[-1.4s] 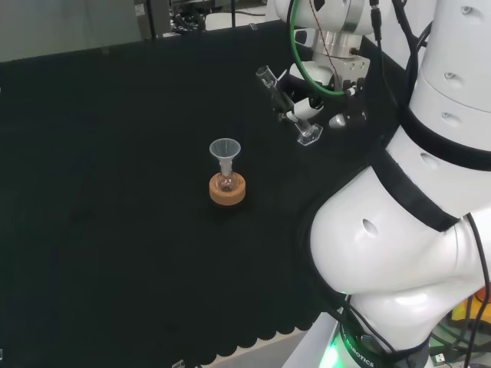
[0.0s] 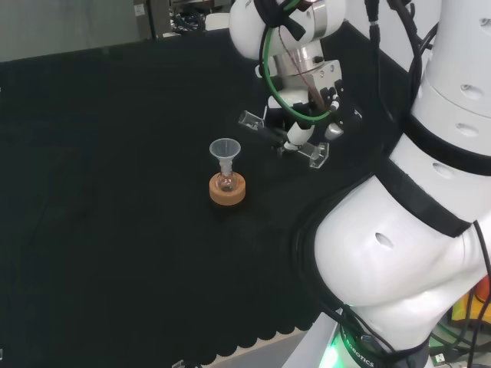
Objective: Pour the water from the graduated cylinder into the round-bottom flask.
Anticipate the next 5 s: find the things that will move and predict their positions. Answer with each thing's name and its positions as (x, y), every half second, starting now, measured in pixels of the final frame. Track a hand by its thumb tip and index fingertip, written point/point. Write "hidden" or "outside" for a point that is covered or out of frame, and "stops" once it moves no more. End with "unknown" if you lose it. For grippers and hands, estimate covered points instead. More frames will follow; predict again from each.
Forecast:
black and white robot hand: (277, 152)/(266, 131) (278, 159)/(265, 143) (279, 159)/(266, 143) (276, 159)/(263, 143) (277, 159)/(263, 145) (277, 158)/(262, 145) (277, 156)/(263, 143) (279, 155)/(263, 142) (280, 154)/(265, 142) stops

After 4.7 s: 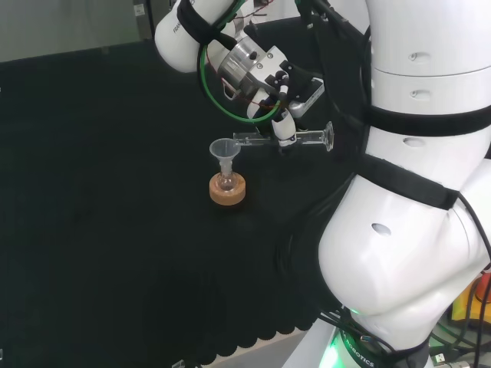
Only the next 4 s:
clear graduated cylinder: (283, 138) (285, 137) (286, 136) (285, 136) (283, 135) (281, 134) (274, 132) (275, 128) (278, 123)
black and white robot hand: (282, 152)/(266, 140) (284, 151)/(268, 140) (285, 151)/(269, 140) (284, 150)/(268, 139) (283, 149)/(266, 139) (280, 148)/(264, 138) (273, 146)/(257, 136) (274, 143)/(259, 130) (275, 136)/(262, 121)

